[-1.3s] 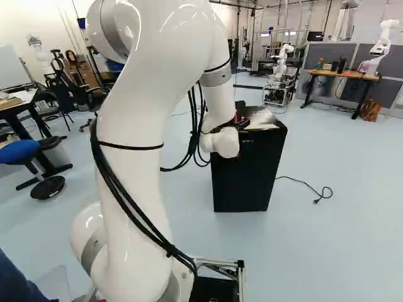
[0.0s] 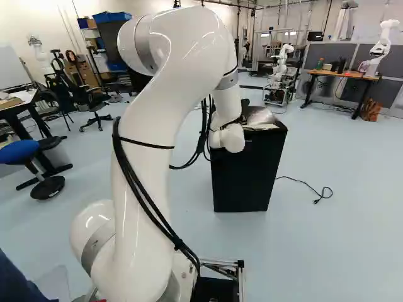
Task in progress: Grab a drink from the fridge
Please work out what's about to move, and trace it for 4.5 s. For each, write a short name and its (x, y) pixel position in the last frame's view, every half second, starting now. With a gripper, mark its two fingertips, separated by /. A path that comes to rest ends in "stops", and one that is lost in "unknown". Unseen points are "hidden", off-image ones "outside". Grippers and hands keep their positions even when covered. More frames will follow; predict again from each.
red drink can: hidden hidden hidden hidden (229, 103) (221, 105) (208, 112) (196, 124) (190, 133) (186, 140)
robot gripper: (225, 115)/(245, 116) (229, 113)/(242, 114) (230, 106)/(242, 108) (228, 104)/(241, 105) (224, 103)/(237, 104) (214, 105)/(227, 106) (202, 113)/(215, 114) (190, 125)/(204, 125) (183, 134)/(198, 135) (178, 142)/(194, 143)

